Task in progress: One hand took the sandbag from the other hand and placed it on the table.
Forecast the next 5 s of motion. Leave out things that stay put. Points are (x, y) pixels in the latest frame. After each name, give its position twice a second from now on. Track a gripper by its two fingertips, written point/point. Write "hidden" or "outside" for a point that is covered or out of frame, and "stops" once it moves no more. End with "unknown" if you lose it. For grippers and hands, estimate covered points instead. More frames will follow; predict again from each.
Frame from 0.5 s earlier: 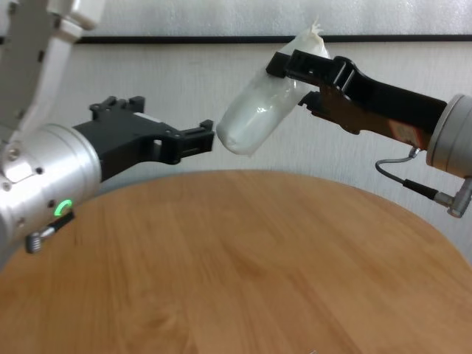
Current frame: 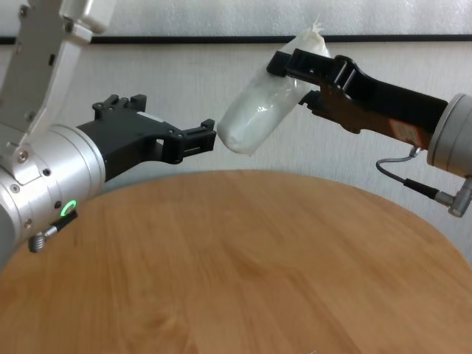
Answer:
white plastic-wrapped sandbag: (273, 91) (291, 97) (310, 102) (328, 108) (372, 145) (406, 174) (432, 198) (440, 216) (437, 225) (433, 232) (419, 229)
robot's right gripper: (272, 53)/(286, 79) (275, 53)/(289, 79) (292, 61)/(307, 86) (327, 79)/(345, 101) (364, 115)/(385, 132) (389, 152)/(414, 165) (410, 173)/(437, 184) (418, 192)/(446, 200) (414, 201)/(442, 208) (412, 201)/(442, 208) (407, 198)/(446, 208)

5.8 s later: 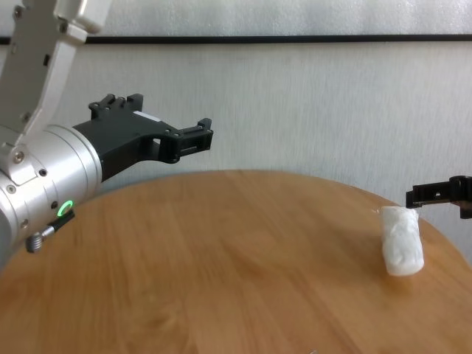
robot's right gripper: (403, 196)/(452, 208) (403, 196)/(452, 208) (391, 191)/(439, 200) (347, 164)/(392, 163) (291, 122)/(334, 116) (254, 102)/(298, 95) (231, 96)/(278, 86) (224, 91)/(272, 81) stops

